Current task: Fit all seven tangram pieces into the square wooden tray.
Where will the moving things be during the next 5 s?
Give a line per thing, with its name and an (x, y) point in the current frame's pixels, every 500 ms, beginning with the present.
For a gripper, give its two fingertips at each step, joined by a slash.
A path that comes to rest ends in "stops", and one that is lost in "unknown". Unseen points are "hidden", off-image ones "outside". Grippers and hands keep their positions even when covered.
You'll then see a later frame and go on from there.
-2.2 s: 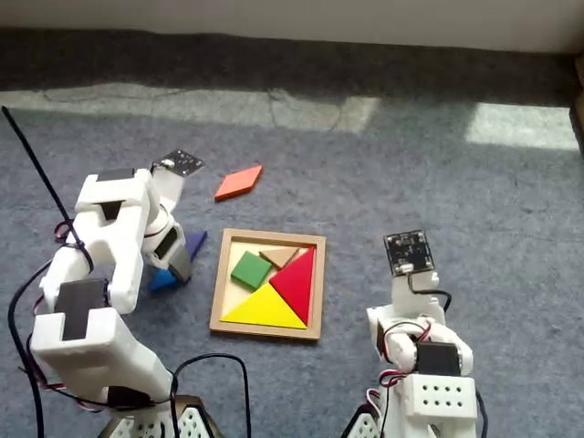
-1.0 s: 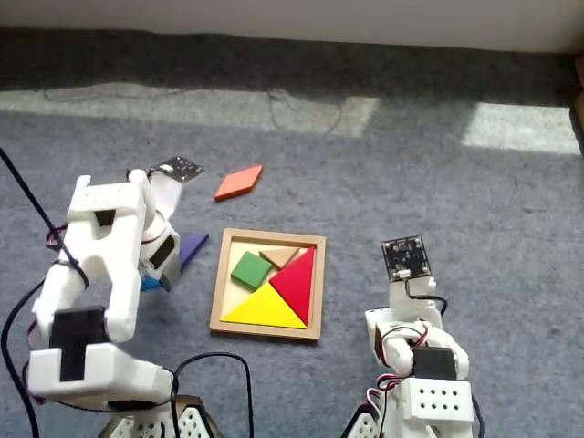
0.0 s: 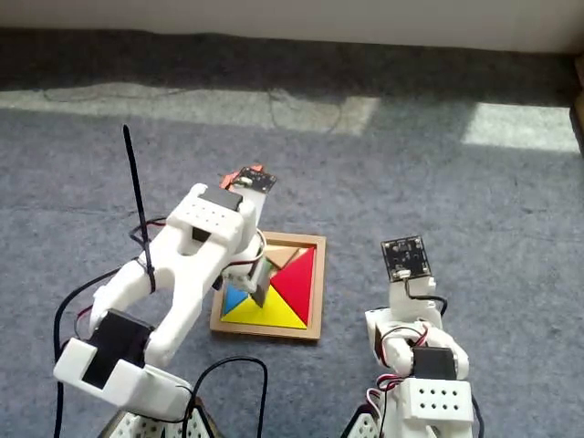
blue triangle: (234, 296) (234, 295) (234, 295) (234, 295) (234, 295) (234, 295) (237, 293) (250, 285) (256, 279) stops
green square: (251, 271) (252, 271) (261, 263) (271, 261) stops
tan triangle: (279, 256) (279, 256) (288, 251) (294, 249) stops
left gripper: (260, 306)/(225, 284) (246, 277)/(230, 267) (248, 265)/(235, 257) (275, 258)/(261, 249) (274, 264)/(259, 256) (240, 290)/(227, 281) (228, 301)/(215, 293) (243, 290)/(231, 285) (248, 275)/(234, 267) (231, 271)/(212, 258) (214, 266)/(189, 249)

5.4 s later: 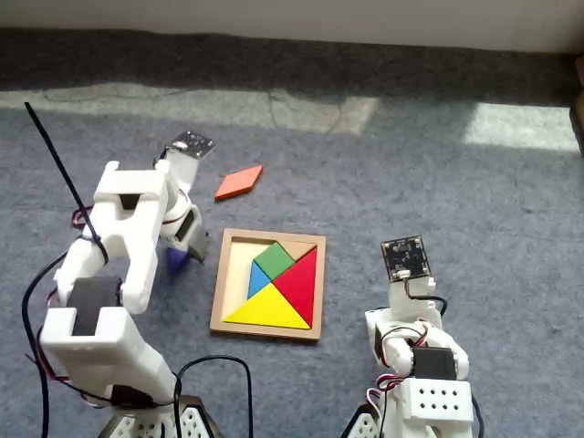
purple triangle: (183, 248) (184, 242) (207, 229) (239, 251) (241, 251) (243, 252) (244, 252) (244, 252) (244, 252) (244, 252) hidden
orange parallelogram: (238, 183) (238, 183) (238, 183) hidden hidden hidden (238, 183) (239, 185) (243, 194) (245, 213) (240, 250)
left gripper: (201, 262)/(172, 242) (199, 255)/(176, 237) (222, 243)/(201, 226) (253, 265)/(233, 247) (252, 239)/(230, 220) (251, 213)/(227, 193) (250, 197)/(226, 177) (250, 202)/(229, 181) (253, 207)/(232, 190) (256, 227)/(235, 209) (252, 265)/(231, 246)

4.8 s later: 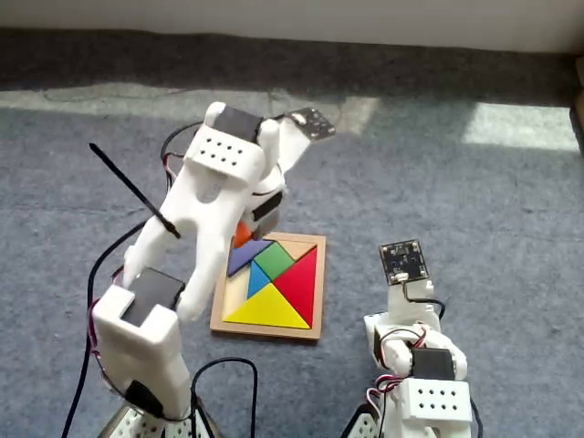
orange parallelogram: (245, 224) (236, 272) (235, 287) (235, 285) (234, 280) (232, 280) (234, 276) (236, 274) (236, 281) (236, 288) (236, 291)
left gripper: (258, 239)/(236, 220) (249, 284)/(228, 265) (252, 293)/(228, 275) (253, 292)/(227, 275) (250, 284)/(227, 270) (245, 284)/(224, 269) (239, 272)/(221, 259) (232, 265)/(218, 254) (226, 278)/(211, 268) (220, 292)/(205, 283) (205, 312)/(190, 303)

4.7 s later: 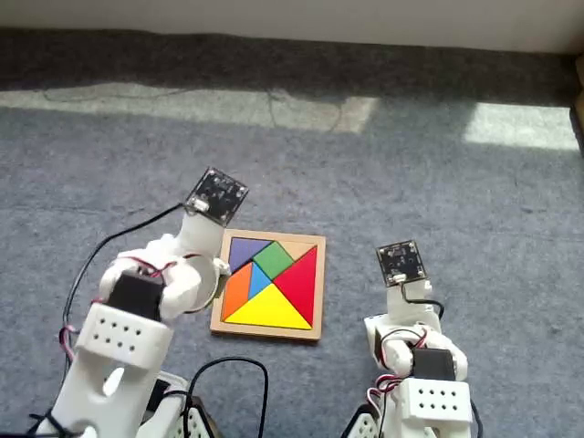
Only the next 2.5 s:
left gripper: (217, 297)/(203, 288) (196, 321)/(182, 313) (185, 337)/(170, 329) (186, 345)/(172, 339) stops
right gripper: (404, 338)/(390, 339) (408, 338)/(393, 339) (402, 337)/(387, 338) (386, 329)/(371, 331) stops

